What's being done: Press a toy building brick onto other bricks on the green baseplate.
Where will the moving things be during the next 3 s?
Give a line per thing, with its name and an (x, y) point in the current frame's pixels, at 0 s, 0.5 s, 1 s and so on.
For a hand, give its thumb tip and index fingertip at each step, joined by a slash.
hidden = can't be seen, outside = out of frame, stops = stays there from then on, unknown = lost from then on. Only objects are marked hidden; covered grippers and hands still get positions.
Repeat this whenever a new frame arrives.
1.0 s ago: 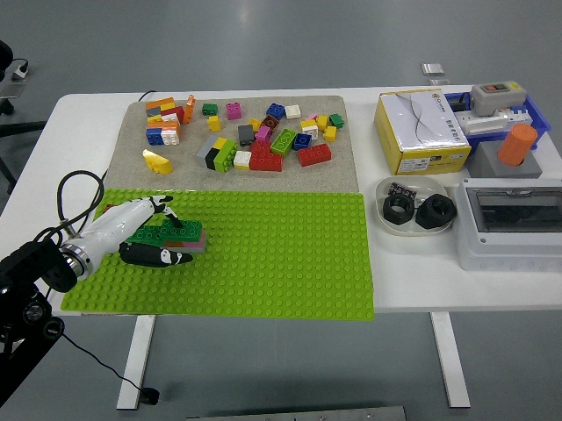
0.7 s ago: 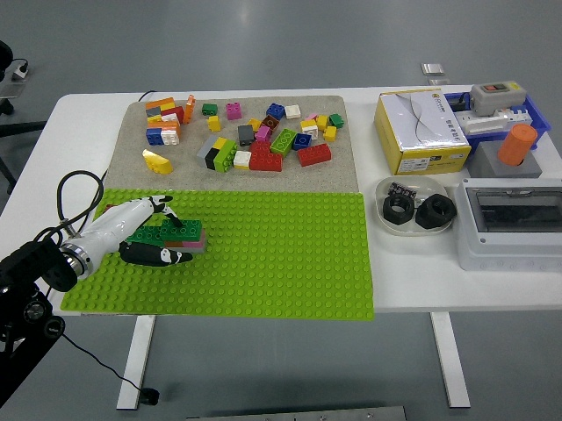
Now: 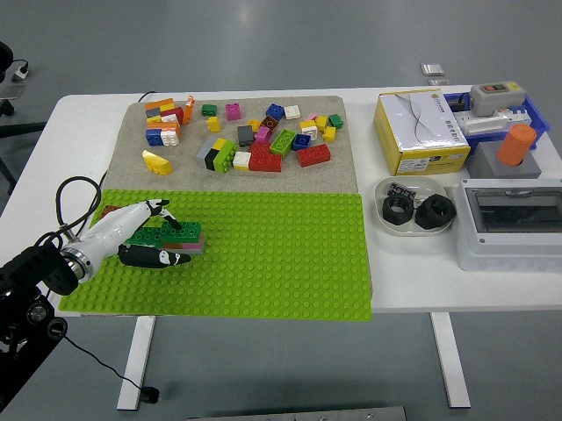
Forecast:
white and black robot hand: (191, 259)/(181, 229) (192, 261)/(182, 231) (191, 234)/(179, 203) (157, 204)/(151, 169) (131, 184)/(125, 136) (132, 179)/(123, 129) (134, 175)/(131, 146)

